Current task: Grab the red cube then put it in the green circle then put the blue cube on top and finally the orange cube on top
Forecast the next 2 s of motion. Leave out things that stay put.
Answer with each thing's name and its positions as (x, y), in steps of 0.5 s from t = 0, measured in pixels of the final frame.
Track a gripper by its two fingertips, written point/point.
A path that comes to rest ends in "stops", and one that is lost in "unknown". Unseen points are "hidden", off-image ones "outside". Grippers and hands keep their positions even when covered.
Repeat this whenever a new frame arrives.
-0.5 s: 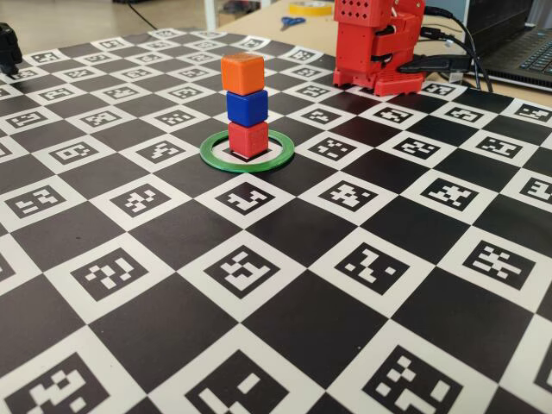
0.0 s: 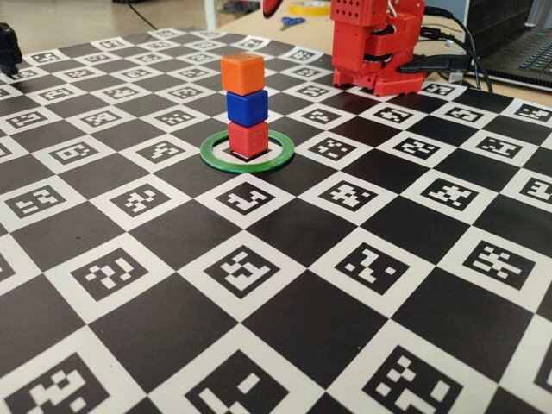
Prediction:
red robot gripper: (265, 16)/(267, 18) (278, 76)/(283, 77) (297, 105)/(304, 106) stops

